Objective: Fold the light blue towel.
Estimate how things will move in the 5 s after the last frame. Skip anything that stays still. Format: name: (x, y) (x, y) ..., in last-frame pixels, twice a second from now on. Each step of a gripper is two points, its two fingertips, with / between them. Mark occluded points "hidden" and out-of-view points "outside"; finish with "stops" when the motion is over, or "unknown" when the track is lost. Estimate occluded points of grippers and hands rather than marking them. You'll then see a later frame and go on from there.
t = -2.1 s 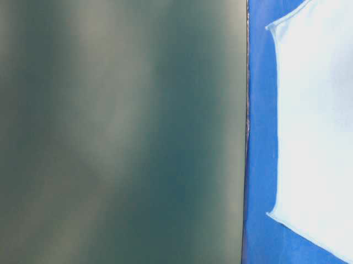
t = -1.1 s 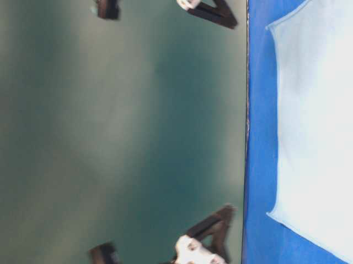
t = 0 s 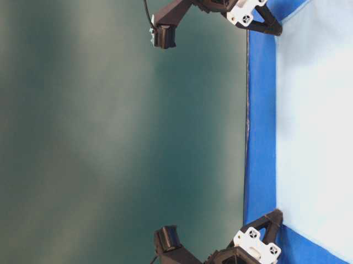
light blue towel: (319, 125) (312, 127) (305, 125) (325, 131) (336, 132) (338, 132) (338, 132) (338, 132) (338, 132) (338, 132) (290, 131)
left gripper: (277, 211)/(281, 213) (267, 220)/(270, 223) (254, 219)/(258, 222) (301, 252)/(306, 255) outside (338, 259)/(352, 263) (306, 243)/(325, 250) (294, 233)/(317, 240) (318, 236)/(343, 243) (333, 242)/(338, 246) (251, 249)/(255, 253)
right gripper: (278, 34)/(281, 31) (264, 37)/(266, 34) (246, 33)/(249, 30) outside outside outside outside outside (328, 1)/(345, 0) (324, 0)/(333, 0) outside

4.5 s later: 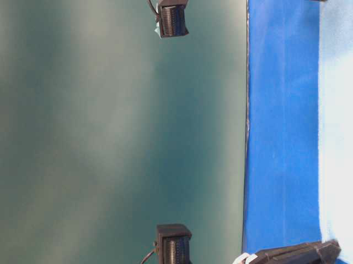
light blue towel: (338, 132) (290, 131) (259, 127) (252, 118) (251, 86) (251, 49) (251, 12) (268, 30) (290, 61) (311, 92) (318, 103)
left gripper: (333, 242)/(338, 246) (250, 249)/(255, 253) (197, 237)/(202, 241) (188, 196)/(192, 200) outside outside outside outside outside (343, 119)/(352, 126) (281, 174)/(297, 197)
right gripper: (324, 0)/(333, 0) outside outside (184, 28)/(187, 24) outside outside outside outside outside (233, 124)/(237, 122) (210, 104)/(214, 101)

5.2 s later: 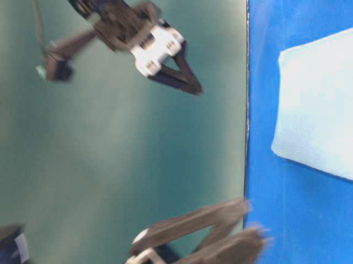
light blue towel: (319, 104) (319, 104) (319, 104) (319, 104) (319, 104) (317, 105) (307, 105) (297, 106) (294, 109) (299, 105) (317, 104)
left gripper: (247, 205)/(266, 235) (150, 241)/(158, 244) (152, 262)/(159, 262) (201, 219)/(206, 220) (250, 175)/(254, 178) (286, 140)/(289, 143) (264, 141)/(268, 145) (242, 143)/(246, 147) (235, 149)/(239, 152) (251, 155)/(257, 159) (302, 165)/(308, 169)
right gripper: (197, 93)/(201, 90) (175, 34)/(180, 31) (185, 6)/(190, 4) (222, 30)/(226, 27) (258, 54)/(262, 51) (284, 74)/(287, 70) (260, 73)/(263, 69) (236, 72)/(240, 68) (235, 69)/(238, 66) (251, 51)/(255, 48) (301, 46)/(306, 42)

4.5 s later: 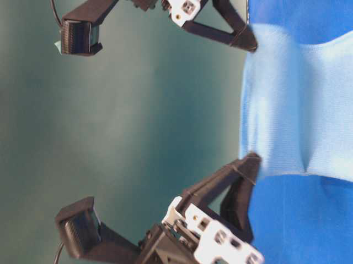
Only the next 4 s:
light blue towel: (299, 104) (318, 104) (333, 103) stops
left gripper: (252, 155)/(258, 159) (305, 165)/(311, 170) (345, 173)/(352, 180) (333, 172)/(352, 190) (222, 218)/(238, 227) outside outside outside outside
right gripper: (252, 50)/(255, 47) (304, 45)/(308, 42) (342, 41)/(349, 37) (320, 40)/(340, 36) outside outside outside outside outside

